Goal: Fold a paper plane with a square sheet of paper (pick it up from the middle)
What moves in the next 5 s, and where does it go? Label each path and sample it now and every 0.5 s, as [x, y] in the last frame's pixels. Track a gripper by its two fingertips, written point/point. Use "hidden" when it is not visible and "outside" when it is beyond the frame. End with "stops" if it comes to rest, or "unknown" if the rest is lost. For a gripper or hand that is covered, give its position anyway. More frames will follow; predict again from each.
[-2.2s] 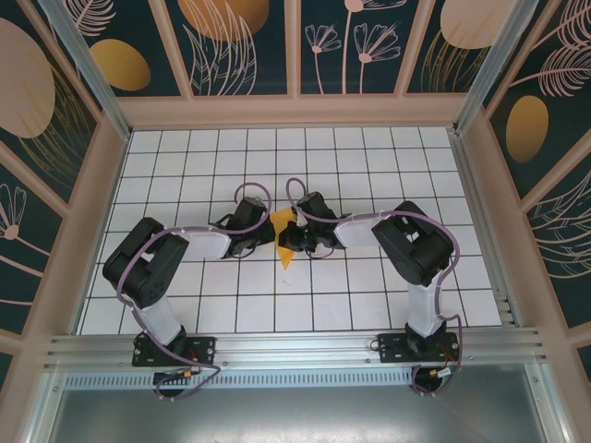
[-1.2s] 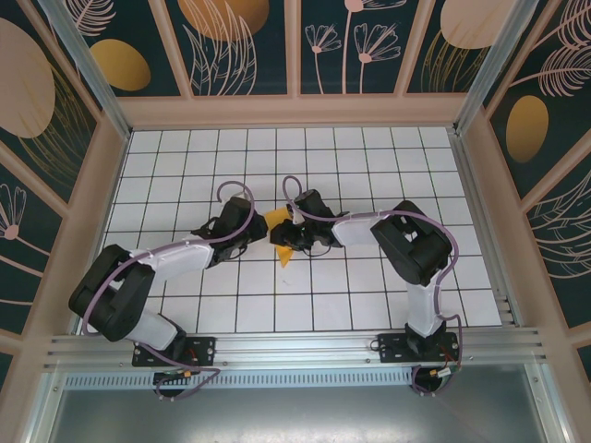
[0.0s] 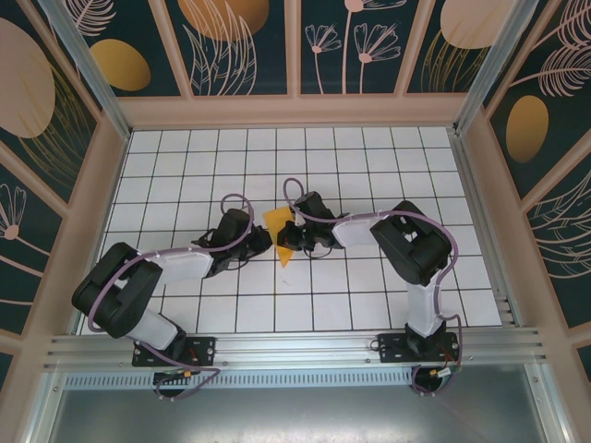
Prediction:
robot's left gripper: [269, 240]/[270, 239] [276, 252]/[278, 251] [283, 257]/[284, 256] [286, 262]/[287, 261] [288, 262]/[289, 262] [289, 263]/[290, 262] [289, 265]/[289, 265] [286, 264]/[288, 263] [284, 259]/[285, 259] [288, 263]/[289, 262] [288, 263]/[289, 263]
robot's right gripper: [279, 243]/[279, 243] [279, 243]/[279, 243] [279, 243]/[279, 243] [279, 243]/[279, 243] [279, 243]/[280, 243] [279, 242]/[280, 242] [280, 242]/[281, 242] [280, 242]/[281, 242] [280, 242]/[281, 243] [280, 242]/[281, 242] [288, 229]/[293, 231]

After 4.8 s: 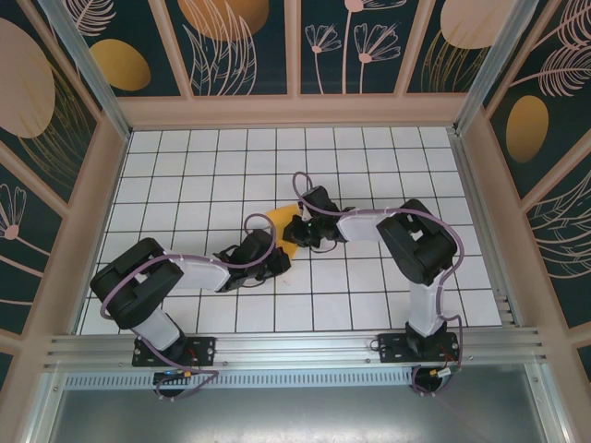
robot's left gripper: [288, 263]/[288, 263] [288, 263]/[289, 263] [288, 263]/[289, 263] [288, 263]/[289, 263] [288, 263]/[289, 262] [288, 263]/[289, 262] [288, 263]/[288, 263] [271, 259]/[281, 257] [271, 250]/[276, 248] [275, 248]/[279, 246] [278, 244]/[281, 243]
robot's right gripper: [284, 238]/[287, 239] [293, 240]/[294, 240] [292, 250]/[292, 250] [291, 250]/[292, 250] [291, 245]/[292, 245] [296, 233]/[297, 234] [307, 214]/[307, 215] [301, 219]/[305, 220] [291, 236]/[294, 237] stops

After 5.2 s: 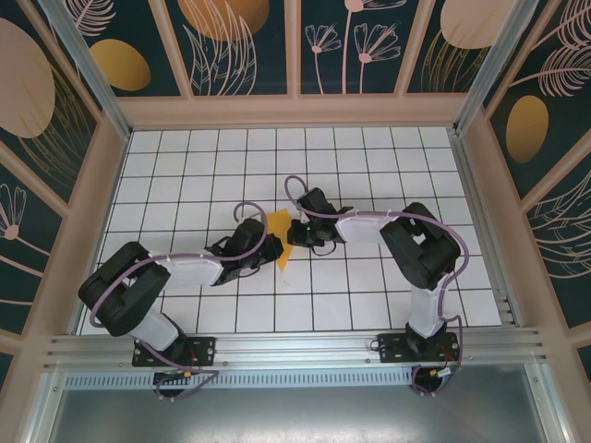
robot's left gripper: [279, 246]/[280, 245] [274, 244]/[275, 243] [274, 243]/[275, 243] [275, 243]/[275, 243] [275, 244]/[276, 243] [273, 248]/[275, 247] [271, 251]/[274, 250] [271, 251]/[274, 250] [271, 251]/[274, 250] [267, 249]/[273, 247] [253, 233]/[272, 229]
robot's right gripper: [290, 240]/[292, 240] [290, 240]/[291, 240] [281, 243]/[282, 244] [280, 262]/[281, 262] [281, 273]/[281, 273] [305, 237]/[317, 241] [299, 236]/[311, 241] [292, 237]/[302, 242] [288, 237]/[295, 241] [289, 245]/[290, 246] [290, 233]/[291, 233]

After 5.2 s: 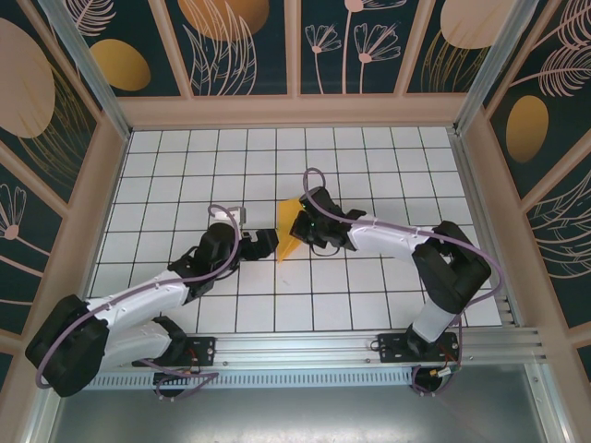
orange folded paper: [291, 226] [295, 230] [295, 231] [295, 232] [295, 232] [295, 233] [296, 235] [296, 240] stops
robot's left gripper: [249, 234]/[274, 232] [250, 232]/[275, 238] [263, 240]/[280, 249] [277, 239]/[289, 250] [280, 240]/[288, 248] [283, 246]/[286, 249] [284, 248]/[285, 249] [287, 252]/[288, 252] [283, 255]/[284, 255] [280, 256]/[281, 256] [276, 255]/[281, 253]
robot's right gripper: [295, 231]/[296, 232] [296, 227]/[297, 227] [297, 233]/[298, 233] [297, 238]/[297, 238] [295, 238]/[295, 239] [293, 233]/[298, 241] [302, 218]/[314, 227] [306, 232]/[315, 236] [297, 233]/[305, 236] [292, 236]/[302, 240] [291, 237]/[302, 241]

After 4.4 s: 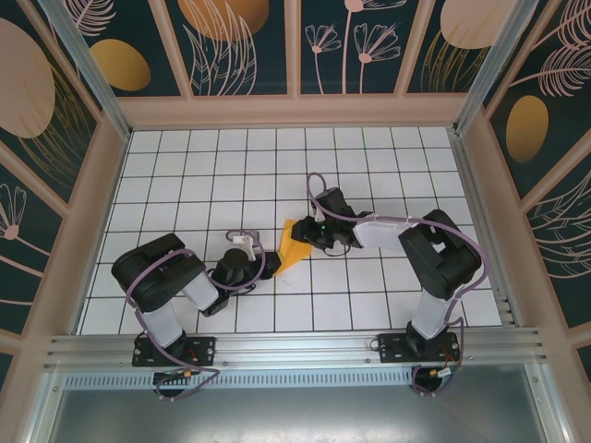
robot's left gripper: [281, 255]/[281, 255] [279, 256]/[281, 255] [268, 247]/[278, 244] [283, 246]/[288, 245] [283, 249]/[287, 248] [282, 250]/[285, 249] [281, 250]/[285, 249] [277, 241]/[282, 240] [273, 241]/[276, 239] [278, 242]/[283, 240] [284, 245]/[287, 243]

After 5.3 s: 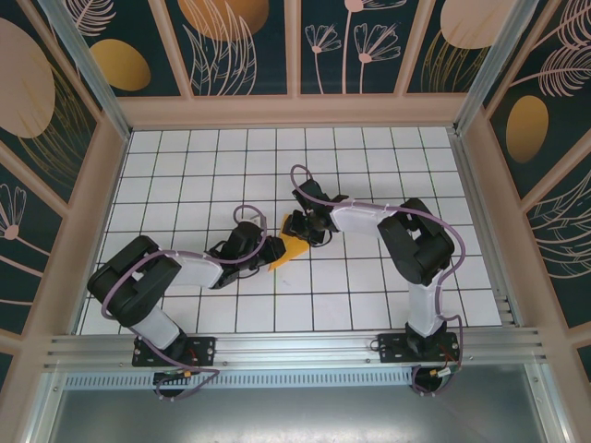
robot's right gripper: [290, 235]/[303, 240] [290, 235]/[303, 240] [290, 235]/[303, 240] [289, 234]/[302, 239] [297, 223]/[307, 226] [290, 237]/[291, 237] [290, 243]/[291, 243] [286, 240]/[288, 240] [287, 240]/[288, 240] [292, 233]/[293, 233] [299, 221]/[300, 222]

